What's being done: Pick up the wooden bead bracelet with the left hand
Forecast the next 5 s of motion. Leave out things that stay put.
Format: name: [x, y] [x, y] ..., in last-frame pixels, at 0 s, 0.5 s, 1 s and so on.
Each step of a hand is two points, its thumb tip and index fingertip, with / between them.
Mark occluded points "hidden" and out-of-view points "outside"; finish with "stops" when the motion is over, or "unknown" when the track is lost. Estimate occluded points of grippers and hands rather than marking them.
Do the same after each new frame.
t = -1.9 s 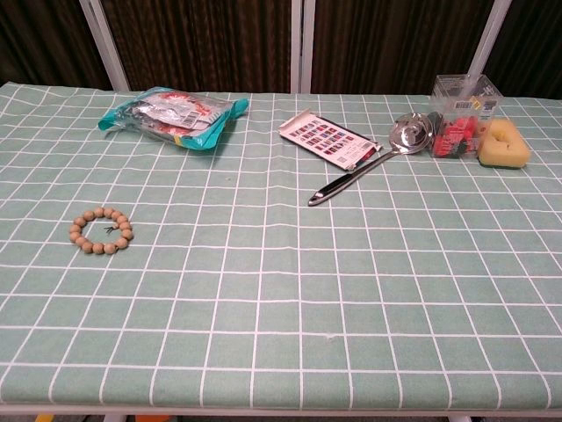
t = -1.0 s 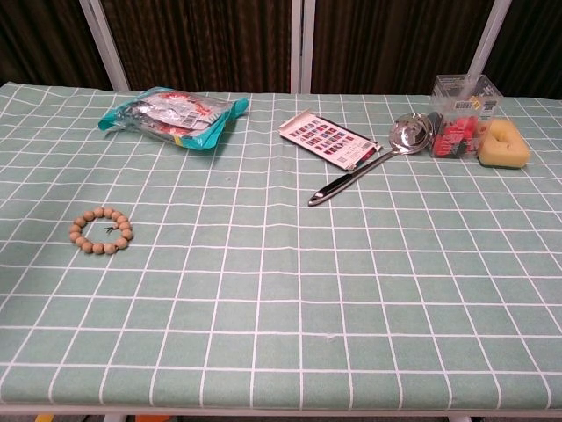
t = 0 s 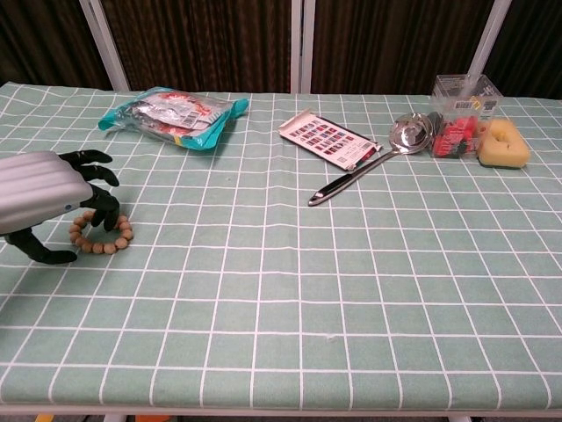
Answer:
wooden bead bracelet: [101, 230] [101, 230] [104, 229] [110, 223] [120, 181] [130, 169] [127, 163] [113, 164] [112, 168] stops
left robot hand: [76, 257]/[108, 230] [86, 253]/[105, 235] [93, 250]/[100, 240] [106, 231]/[100, 221] [113, 171]/[106, 171] [114, 130]/[121, 154] [112, 116]/[120, 146] [115, 135]/[102, 152] [112, 125]/[102, 154] [108, 125]/[100, 155] [107, 130]/[99, 155]

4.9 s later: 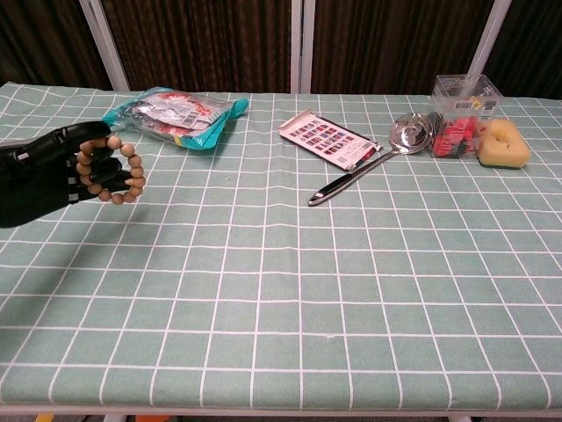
wooden bead bracelet: [111, 169] [109, 167] [115, 162] [119, 162] [122, 164] [128, 164] [130, 164] [132, 164] [133, 165] [133, 165] [134, 160]
left robot hand: [110, 130]/[99, 156] [101, 129]/[100, 153] [98, 138]/[106, 153] [91, 125]/[109, 153] [96, 126]/[114, 154] [103, 131]/[123, 155] [106, 123]/[126, 155] [119, 136]/[127, 156] [119, 140]/[128, 155] [119, 145]/[129, 155] [119, 139]/[141, 151]

